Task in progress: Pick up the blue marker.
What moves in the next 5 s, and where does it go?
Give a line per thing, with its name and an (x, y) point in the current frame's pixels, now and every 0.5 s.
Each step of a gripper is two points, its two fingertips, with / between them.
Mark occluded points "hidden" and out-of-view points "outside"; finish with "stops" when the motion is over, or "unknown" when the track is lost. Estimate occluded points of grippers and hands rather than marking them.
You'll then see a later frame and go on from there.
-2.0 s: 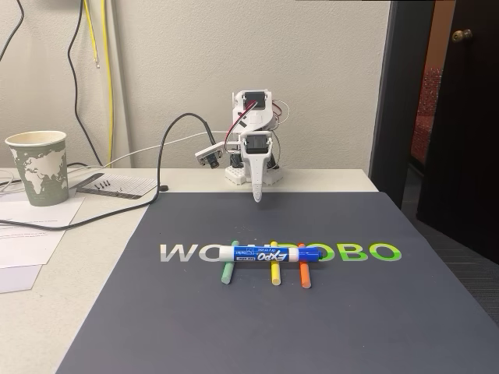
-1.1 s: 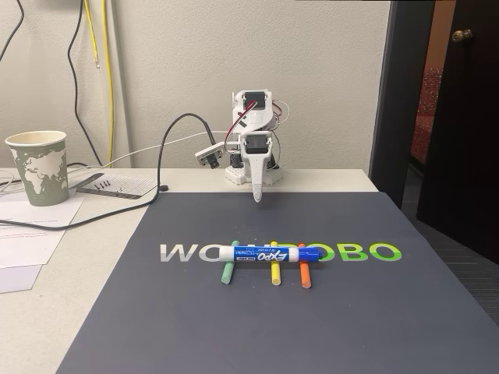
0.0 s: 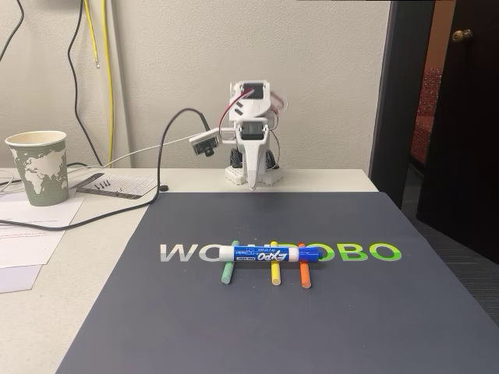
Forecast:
gripper: (252, 193)/(252, 192) (248, 185)/(248, 185) (247, 186)/(247, 186) (245, 195)/(245, 195) (246, 202)/(246, 202) (252, 207)/(252, 207) (257, 209)/(257, 209) (257, 212)/(257, 212) (257, 215)/(257, 215) (257, 217)/(257, 217) (257, 221)/(257, 222)

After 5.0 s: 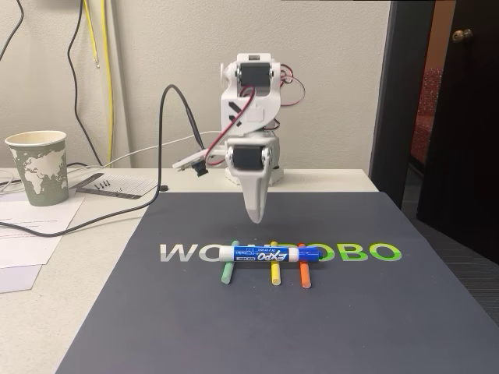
gripper: (257, 221)/(257, 222) (258, 231)/(258, 231) (258, 236)/(258, 236) (258, 235)/(258, 235) (249, 235)/(249, 235) (249, 236)/(246, 240) (248, 238)/(244, 243) (248, 241)/(243, 245) (248, 240)/(244, 245) (252, 237)/(244, 248) (254, 241)/(242, 257)

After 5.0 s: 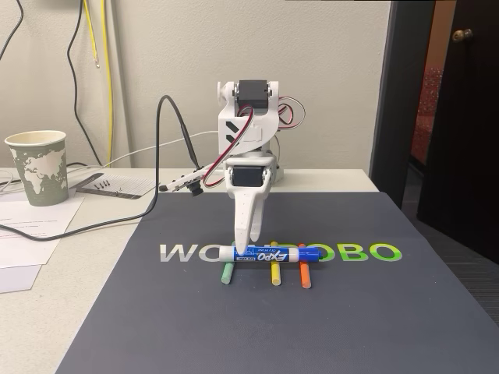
blue Expo marker: (271, 254) (271, 254) (271, 254) (271, 254) (271, 254) (271, 254) (271, 255) (271, 261) (270, 260) (269, 259) (268, 244)
gripper: (254, 241)/(242, 257) (256, 242)/(243, 262) (261, 244)/(245, 270) (264, 244)/(244, 271) (264, 246)/(248, 271) (264, 252)/(251, 277) (263, 259)/(254, 274) (259, 262)/(253, 269) (258, 262)/(254, 266) (257, 262)/(254, 265) (255, 248)/(251, 250)

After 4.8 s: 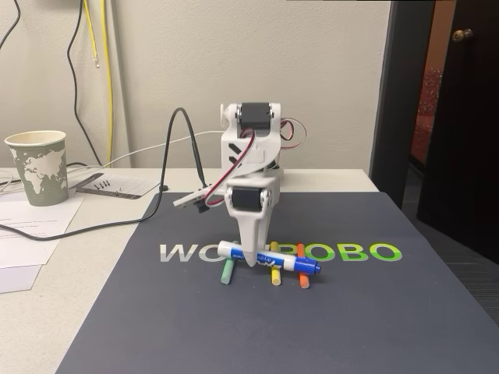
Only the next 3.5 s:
blue Expo marker: (268, 259) (266, 222) (266, 181) (267, 155) (268, 155) (268, 144) (258, 132) (254, 128)
gripper: (257, 259)/(253, 262) (253, 233)/(250, 234) (254, 183)/(251, 185) (257, 156)/(255, 156) (257, 166)/(255, 165) (258, 158)/(256, 154) (243, 147)/(241, 141) (242, 138)/(241, 132)

